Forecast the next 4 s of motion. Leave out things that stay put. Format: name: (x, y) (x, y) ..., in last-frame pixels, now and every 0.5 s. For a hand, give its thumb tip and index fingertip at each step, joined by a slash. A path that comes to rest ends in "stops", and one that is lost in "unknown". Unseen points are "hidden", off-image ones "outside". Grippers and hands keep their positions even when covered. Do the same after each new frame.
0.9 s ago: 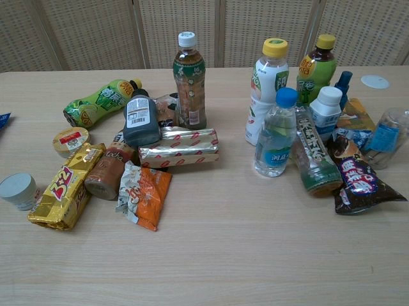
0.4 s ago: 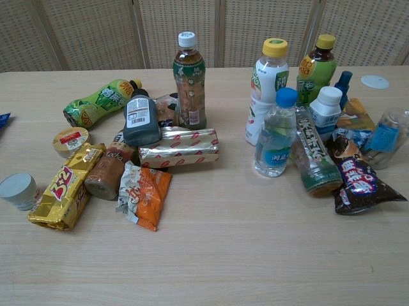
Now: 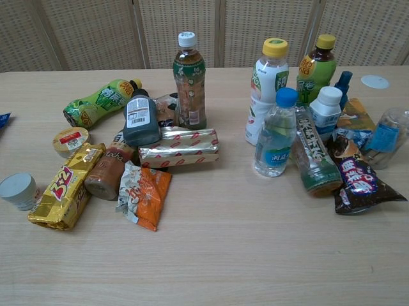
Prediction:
small white jar: (20, 191) (20, 191) (20, 191) (20, 191) (20, 191) (20, 191) (19, 193) (16, 179) hidden
five-fingered robot hand: outside outside outside outside (0, 189)/(20, 157) (0, 201)/(27, 168) (8, 206)/(30, 176) (7, 193)/(26, 167) outside

